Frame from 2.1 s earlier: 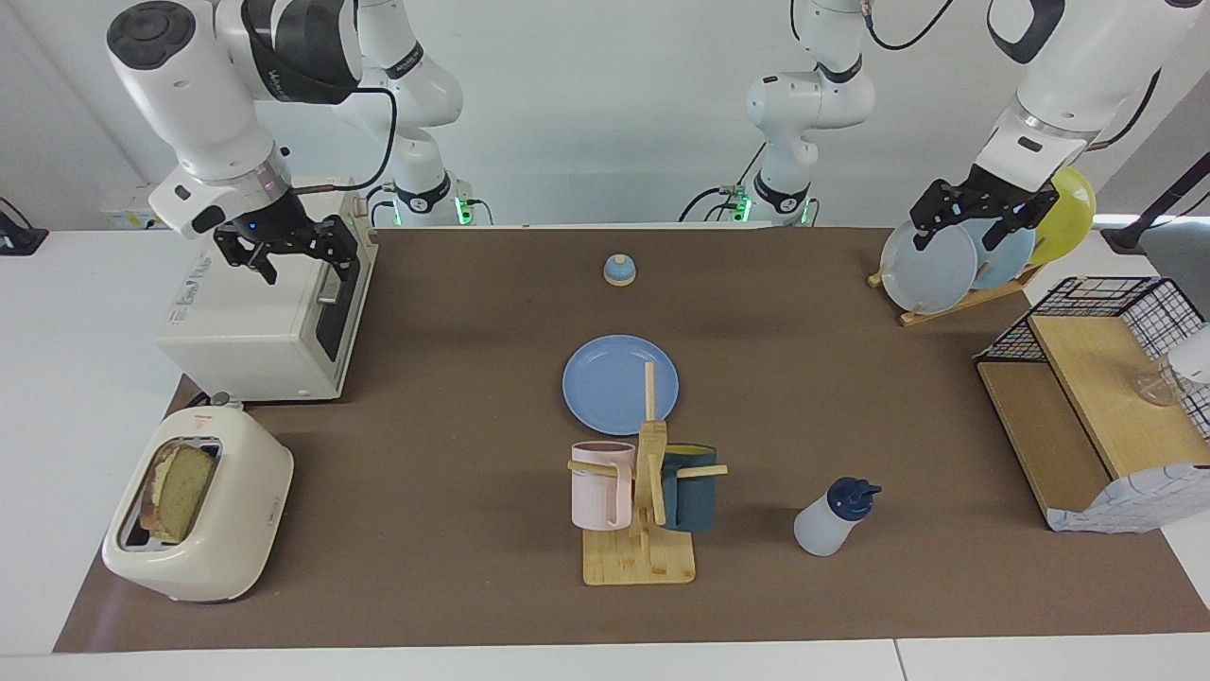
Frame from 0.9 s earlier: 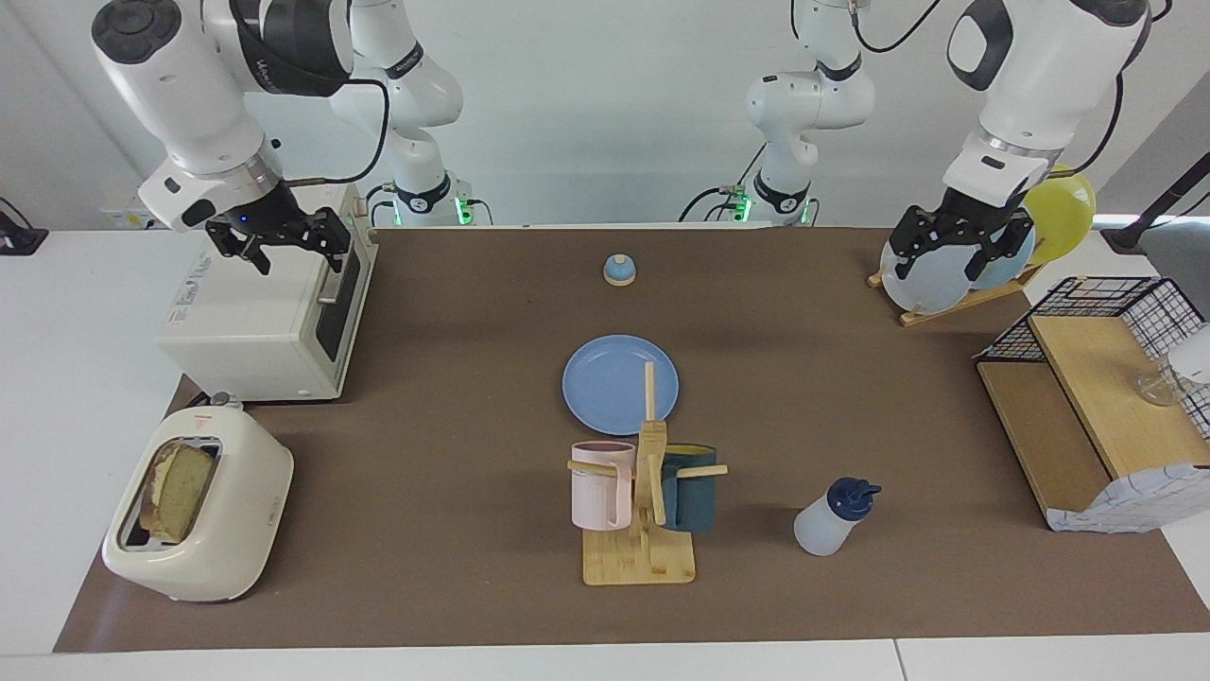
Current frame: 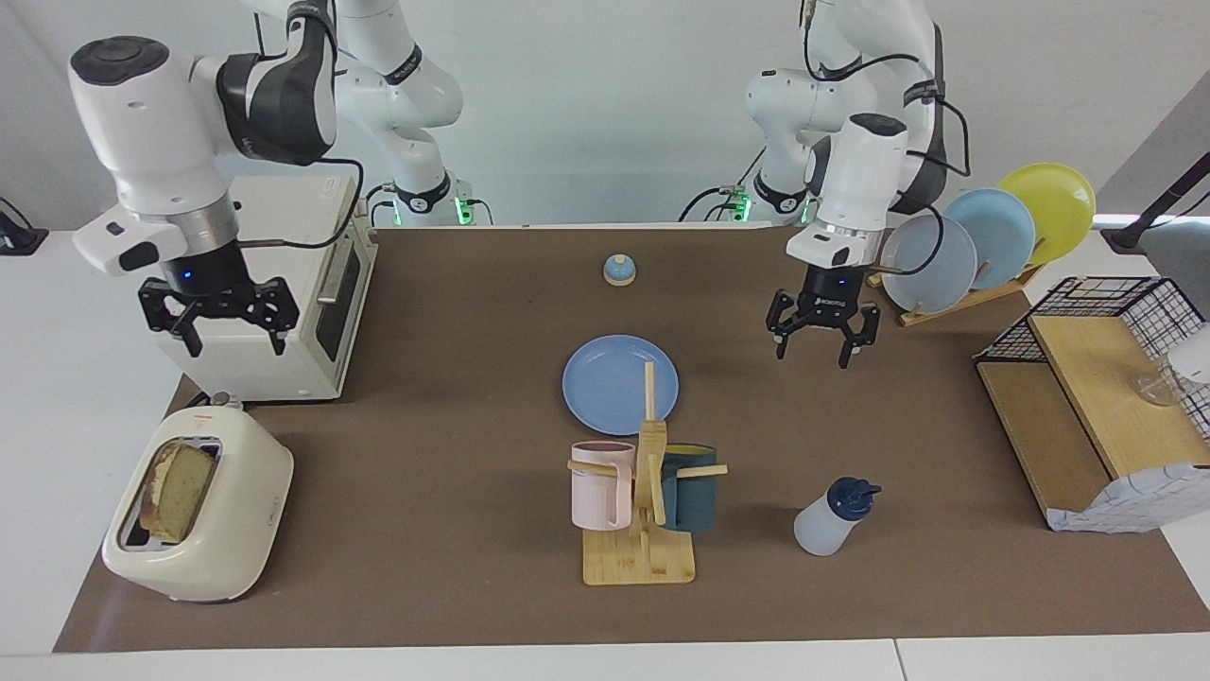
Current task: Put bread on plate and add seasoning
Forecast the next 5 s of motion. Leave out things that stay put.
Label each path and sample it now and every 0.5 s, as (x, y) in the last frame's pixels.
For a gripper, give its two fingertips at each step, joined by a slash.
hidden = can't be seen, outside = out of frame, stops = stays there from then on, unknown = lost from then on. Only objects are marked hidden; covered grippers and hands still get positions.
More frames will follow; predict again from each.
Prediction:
bread slice: (176, 494) (176, 494) (176, 494) (176, 494) (176, 494) (222, 462) (285, 419) (472, 356) (577, 350) (631, 357) (643, 363)
robot's left gripper: (784, 359)/(841, 367) (765, 407)/(819, 415) (771, 448)/(825, 450) (772, 469)/(827, 467) (785, 495)/(842, 491) (796, 507)/(854, 501) (792, 512)/(850, 506) (806, 518)/(864, 511) (803, 519)/(861, 512) (801, 519)/(858, 512) (809, 524)/(850, 518)
robot's right gripper: (200, 353)/(277, 351) (110, 425)/(194, 428) (117, 463)/(197, 466) (125, 472)/(184, 474) (141, 477)/(182, 478) (176, 470)/(183, 470) (264, 400)/(270, 399) (459, 339)/(464, 339) (566, 332)/(571, 331) (629, 337)/(633, 336) (639, 347)/(643, 346)

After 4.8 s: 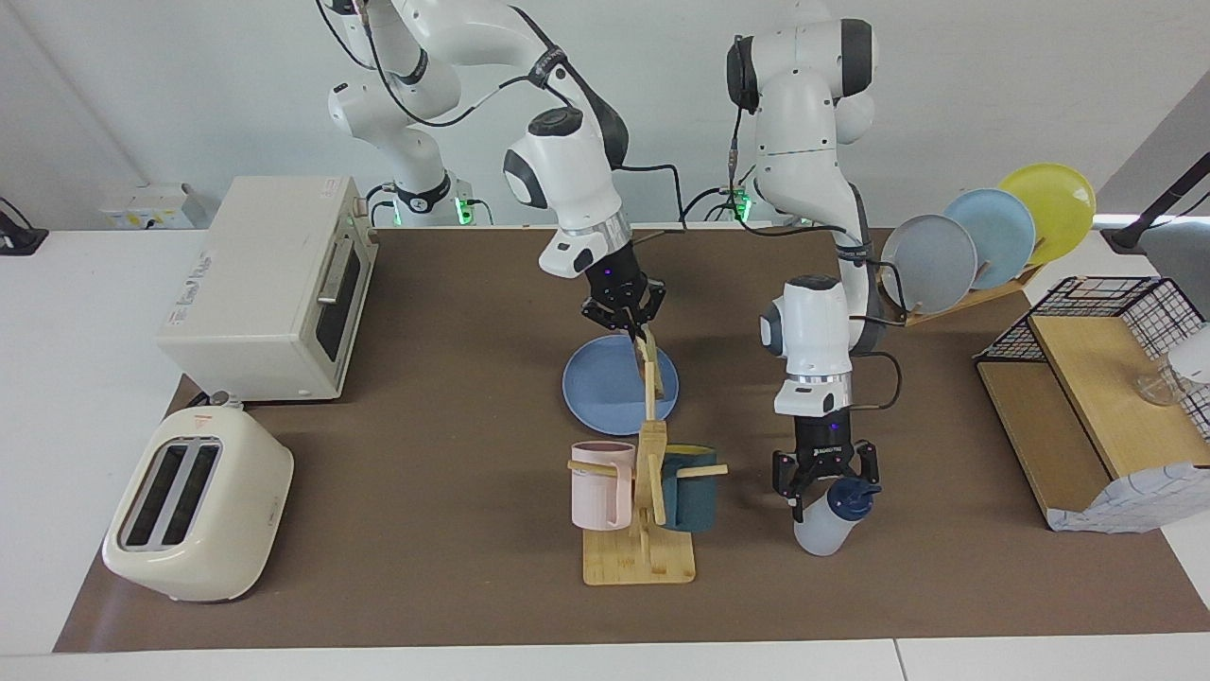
bread slice: (647, 363) (639, 363) (625, 367) (615, 370) (605, 378) stops
seasoning bottle with blue cap: (832, 516) (836, 518) (835, 518) (830, 449) (831, 362) (809, 310) (781, 287) (765, 268) (755, 260) stops
robot's left gripper: (802, 520)/(856, 513) (816, 526)/(848, 522) (819, 528)/(847, 524) (819, 457)/(850, 464) (820, 352)/(843, 371) (817, 301)/(832, 323) (778, 281)/(787, 303) (772, 260)/(780, 282) (759, 252)/(766, 274) stops
robot's right gripper: (639, 344)/(643, 343) (634, 349)/(638, 348) (605, 357)/(608, 356) (587, 362)/(591, 362) (569, 367)/(582, 366) (537, 359)/(588, 357) (560, 327)/(614, 319) (606, 267)/(656, 253) (684, 221)/(716, 209) (697, 228)/(721, 219) (698, 233)/(719, 226)

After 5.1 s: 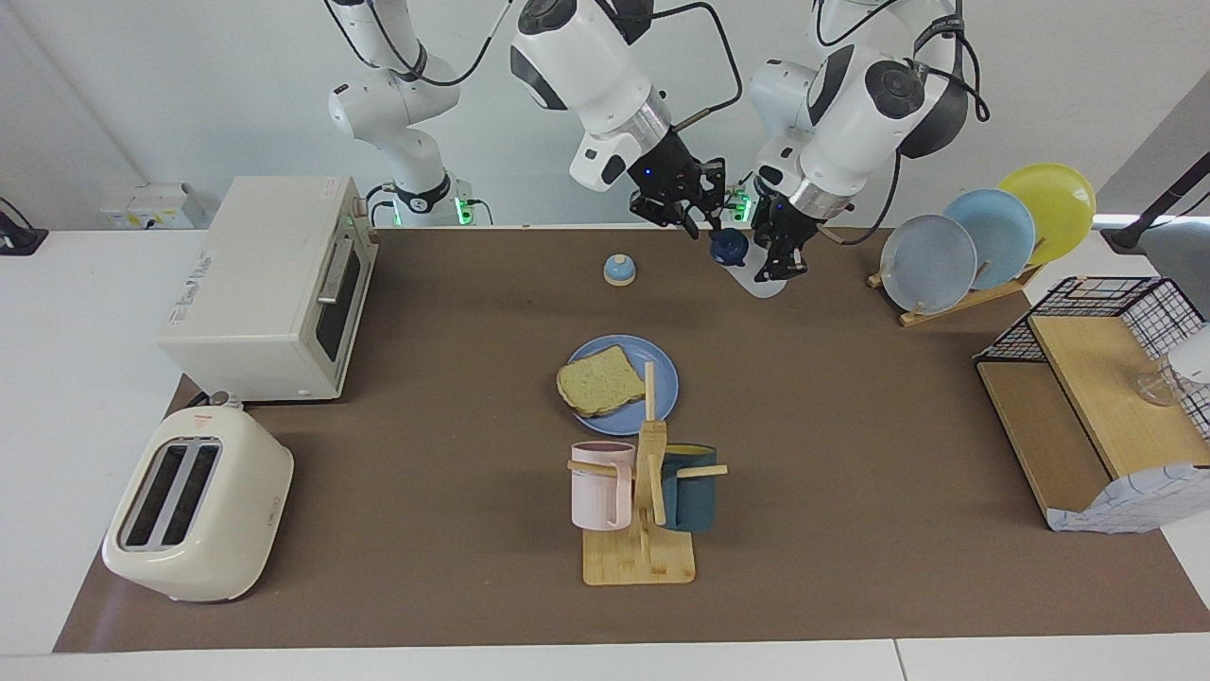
seasoning bottle with blue cap: (749, 263) (749, 264) (749, 265) (749, 265) (748, 265) (746, 265) (745, 267) (742, 267) (737, 267) (734, 271) (732, 293)
robot's left gripper: (753, 258)/(761, 279) (753, 259)/(761, 280) (753, 259)/(761, 281) (753, 259)/(761, 281) (753, 260)/(762, 282) (749, 262)/(759, 283) (748, 261)/(757, 282) (747, 261)/(756, 282) (740, 261)/(750, 282) (736, 268)/(747, 288) (740, 288)/(754, 306)
robot's right gripper: (699, 234)/(720, 227) (708, 238)/(728, 231) (708, 239)/(725, 233) (710, 239)/(721, 235) (714, 238)/(717, 237) (715, 241)/(717, 240) (712, 246)/(714, 246) (673, 271)/(704, 263) (499, 322)/(560, 316) (341, 263)/(406, 266) (304, 262)/(369, 265)

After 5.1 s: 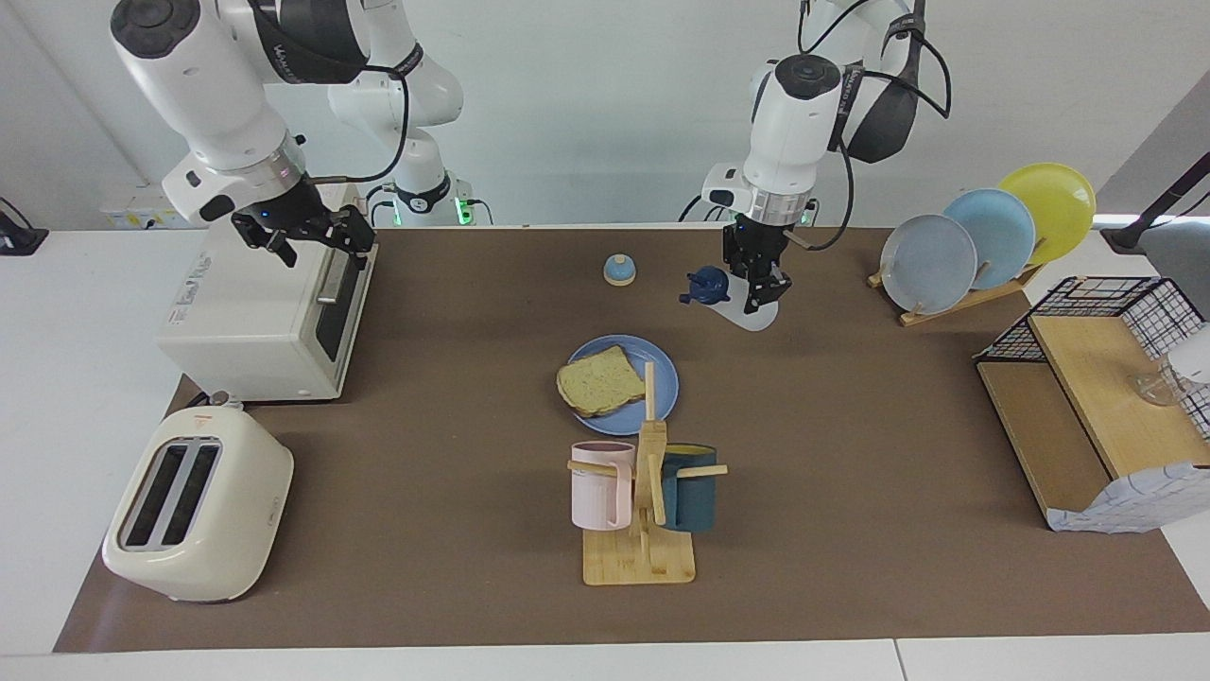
seasoning bottle with blue cap: (732, 299) (721, 318) (711, 337) (703, 357) (717, 351) (735, 344) (735, 353) (722, 352) (707, 344) (704, 343) (720, 355)
robot's left gripper: (737, 294)/(751, 312) (723, 315)/(737, 331) (714, 337)/(725, 352) (716, 352)/(721, 364) (737, 343)/(741, 353) (752, 332)/(756, 342) (746, 350)/(749, 360) (743, 346)/(743, 356) (716, 335)/(713, 344) (724, 338)/(722, 347) (730, 346)/(728, 356)
robot's right gripper: (295, 263)/(361, 265) (279, 264)/(345, 265) stops

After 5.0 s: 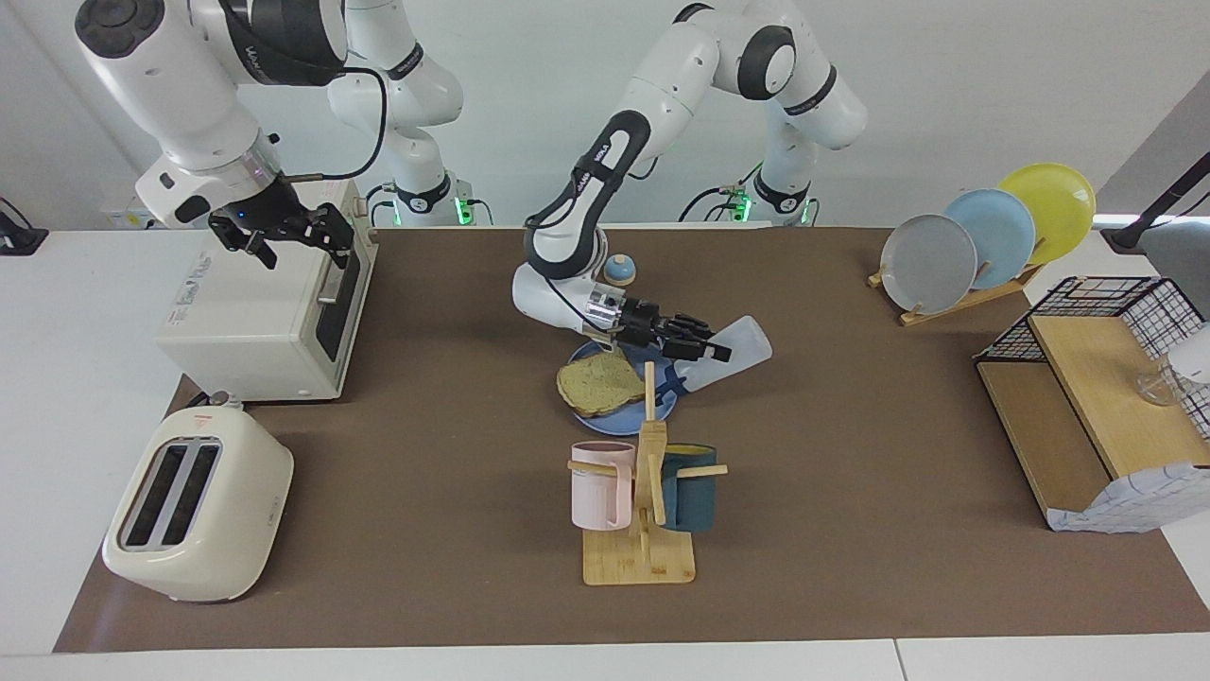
seasoning bottle with blue cap: (722, 356) (692, 343) (722, 360) (722, 364) (757, 366) (787, 402) (818, 442) (799, 474) (819, 492) stops
robot's left gripper: (733, 347)/(732, 357) (709, 337)/(706, 346) (737, 357)/(738, 367) (737, 343)/(748, 350) (763, 356)/(787, 361) (770, 408)/(800, 413) (802, 446)/(833, 449) (781, 479)/(809, 482) (802, 499)/(830, 501) stops

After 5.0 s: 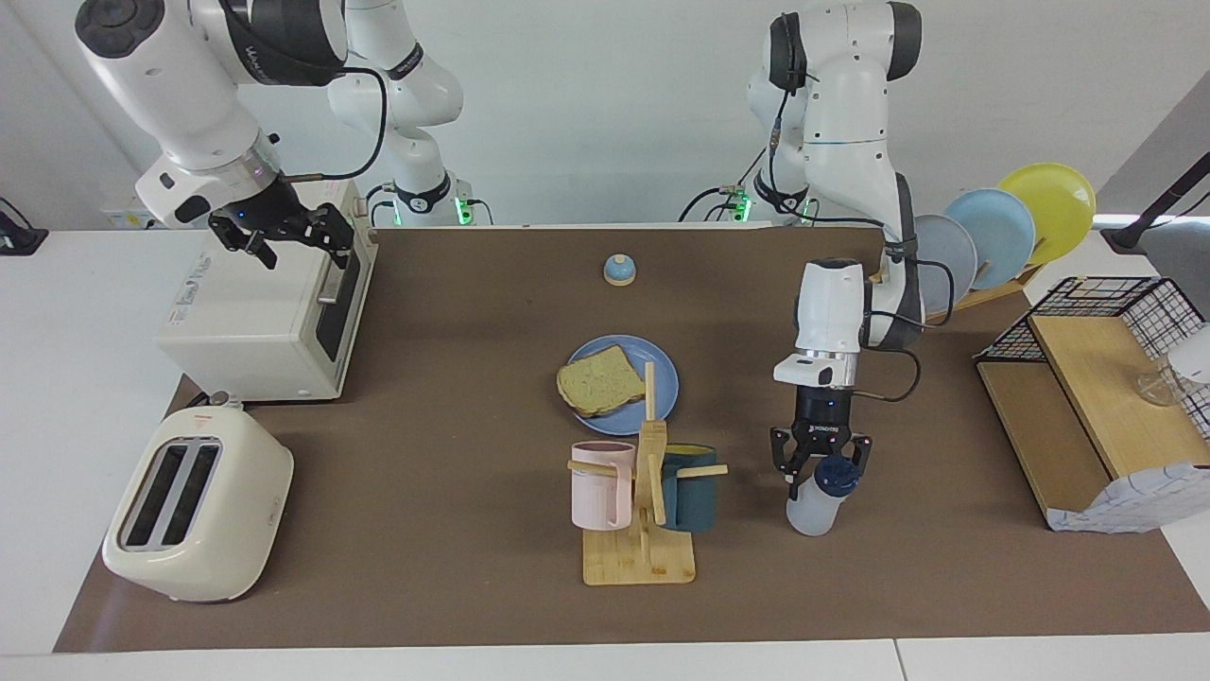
robot's left gripper: (798, 499)/(837, 502) (789, 492)/(847, 495) (784, 448)/(840, 452) (720, 378)/(775, 387) (744, 313)/(806, 318) (800, 237)/(867, 244) (862, 207)/(926, 210) (881, 188)/(945, 194) (901, 184)/(965, 187) (915, 193)/(980, 190) (931, 216)/(994, 211)

